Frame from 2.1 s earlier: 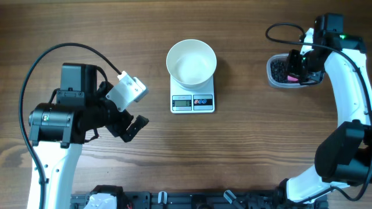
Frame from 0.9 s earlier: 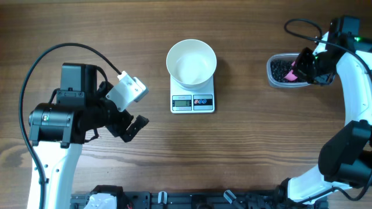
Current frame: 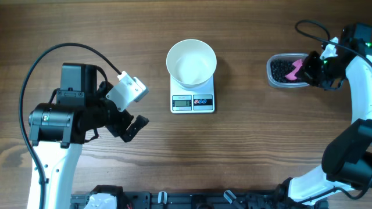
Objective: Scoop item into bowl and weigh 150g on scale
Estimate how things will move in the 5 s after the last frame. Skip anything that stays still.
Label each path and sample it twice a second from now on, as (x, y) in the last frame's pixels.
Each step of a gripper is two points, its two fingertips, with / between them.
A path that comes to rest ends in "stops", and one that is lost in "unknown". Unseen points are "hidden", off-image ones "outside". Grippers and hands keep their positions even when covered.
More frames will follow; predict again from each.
pink measuring scoop: (297, 71) (299, 71) (301, 71) (302, 69) (300, 64) (291, 53) (276, 43) (254, 44) (231, 47) (214, 50) (214, 50)
robot's right gripper: (297, 76)/(297, 76) (301, 77)/(301, 78) (307, 76)/(307, 77) (311, 76)/(311, 77) (308, 73)/(309, 74) (304, 64)/(304, 65) (291, 55)/(292, 56) (259, 56)/(259, 56) (233, 57)/(233, 57) (231, 60)/(231, 60) (231, 60)/(232, 60)

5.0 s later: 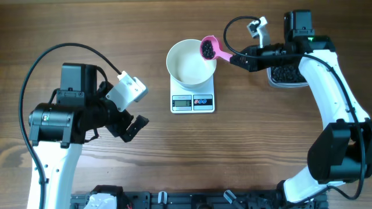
pink measuring scoop: (214, 50) (209, 55) (209, 55) (209, 55) (210, 56) (204, 57) (202, 54) (204, 48) (203, 46) hidden hidden
robot's right gripper: (231, 60)/(232, 60) (226, 64)/(226, 64) (224, 63)/(225, 63) (222, 64)/(222, 64) (222, 65)/(223, 64) (215, 65)/(216, 65) (215, 65)/(216, 64) (215, 62)/(216, 62) (213, 63)/(214, 62) (214, 61)/(215, 61) (269, 57)/(270, 57)

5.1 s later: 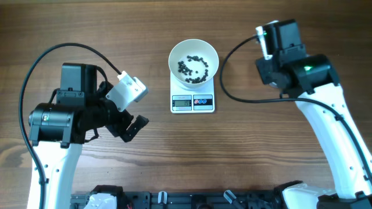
pink measuring scoop: hidden (286, 62) hidden hidden hidden hidden hidden hidden hidden hidden (291, 74)
robot's right gripper: (277, 61)/(278, 61) (293, 82)/(295, 82) (299, 72)/(301, 72) (299, 75)/(300, 75) (300, 76)/(301, 76) (290, 79)/(291, 78) (285, 77)/(286, 77) (285, 80)/(286, 80) (288, 80)/(289, 80) (291, 77)/(292, 78) (288, 81)/(289, 81)

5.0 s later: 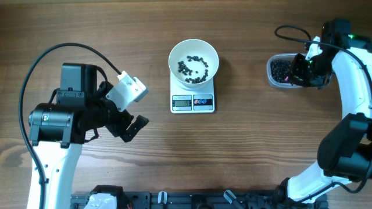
pink measuring scoop: (291, 74) (293, 73) (296, 72) (298, 70) (299, 70) (300, 69) (300, 69) (298, 61) (280, 56) (251, 55) (223, 55)
robot's right gripper: (288, 81)/(289, 81) (289, 79)/(290, 80) (301, 80)/(302, 81) (298, 76)/(298, 77) (298, 75)/(298, 76) (305, 77)/(305, 77) (305, 79)/(306, 79) (308, 72)/(308, 72) (301, 61)/(301, 62) (259, 60)/(260, 60) (228, 64)/(228, 64)

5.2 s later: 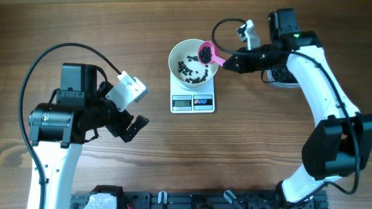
pink measuring scoop: (212, 55) (210, 49) (209, 46) (204, 45) (202, 43) (219, 40) (237, 37) (290, 46) hidden hidden (285, 65)
robot's right gripper: (225, 66)/(225, 65) (220, 63)/(221, 63) (220, 60)/(221, 60) (218, 61)/(218, 60) (217, 61)/(217, 60) (213, 63)/(214, 62) (248, 58)/(249, 58) (292, 68)/(293, 68) (296, 76)/(297, 77) (287, 78)/(288, 78) (283, 80)/(284, 80)

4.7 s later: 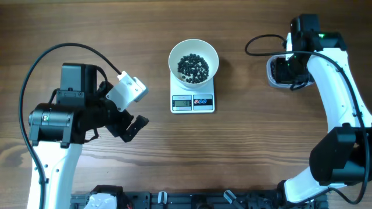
pink measuring scoop: hidden (285, 65) (284, 70) (287, 73) (289, 73) (290, 72) (289, 73) (290, 74) (292, 72) (292, 67) (284, 56)
robot's right gripper: (284, 81)/(285, 81) (281, 83)/(282, 83) (279, 86)/(280, 86) (285, 86)/(286, 86) (289, 86)/(290, 87) (285, 86)/(286, 87) (278, 89)/(279, 89) (286, 89)/(286, 89) (289, 86)/(289, 87) (291, 83)/(292, 84) (281, 73)/(281, 74)

